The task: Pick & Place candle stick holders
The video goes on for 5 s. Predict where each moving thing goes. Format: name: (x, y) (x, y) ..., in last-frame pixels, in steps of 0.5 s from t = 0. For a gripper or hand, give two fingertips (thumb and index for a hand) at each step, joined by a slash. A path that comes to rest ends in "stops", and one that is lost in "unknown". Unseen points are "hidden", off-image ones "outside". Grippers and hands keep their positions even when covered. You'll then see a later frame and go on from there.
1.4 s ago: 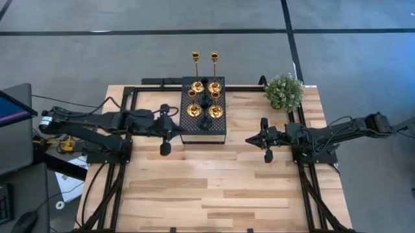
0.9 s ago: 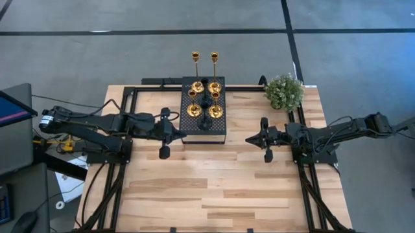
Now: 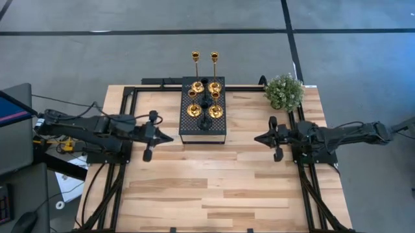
hand on the right: outside outside outside outside outside outside outside outside outside (335, 42)/(328, 45) (356, 112)/(348, 116)
robot's left gripper: (172, 137)/(172, 137) (164, 143)/(164, 143) (162, 147)/(162, 147) (162, 147)/(162, 148) (153, 143)/(153, 143) (154, 147)/(154, 148) (163, 157)/(162, 157) stops
robot's right gripper: (253, 139)/(253, 139) (263, 137)/(263, 137) (264, 135)/(264, 135) (261, 141)/(261, 141) stops

